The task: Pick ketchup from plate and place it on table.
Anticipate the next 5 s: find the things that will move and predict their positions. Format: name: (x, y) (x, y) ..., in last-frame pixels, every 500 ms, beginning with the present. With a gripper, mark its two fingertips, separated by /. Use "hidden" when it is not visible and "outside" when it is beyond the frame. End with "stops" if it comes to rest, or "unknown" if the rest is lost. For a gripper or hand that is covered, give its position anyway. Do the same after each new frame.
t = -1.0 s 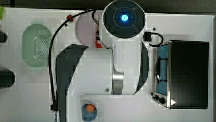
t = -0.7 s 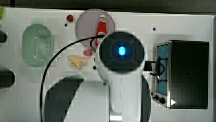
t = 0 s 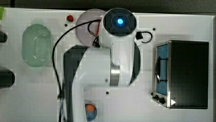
red ketchup bottle: (102, 32) (102, 32) hidden hidden (100, 31) (99, 29) (99, 26) hidden hidden (120, 29) (117, 50)
gripper: (119, 59)/(101, 49) (114, 60)/(98, 56) (110, 47)/(94, 45) (110, 40)/(96, 39) (109, 42)/(95, 41) (107, 41)/(95, 40) (106, 38)/(96, 38) (108, 43)/(98, 42) (117, 34)/(104, 32) (125, 48)/(112, 43) (121, 65)/(110, 61)

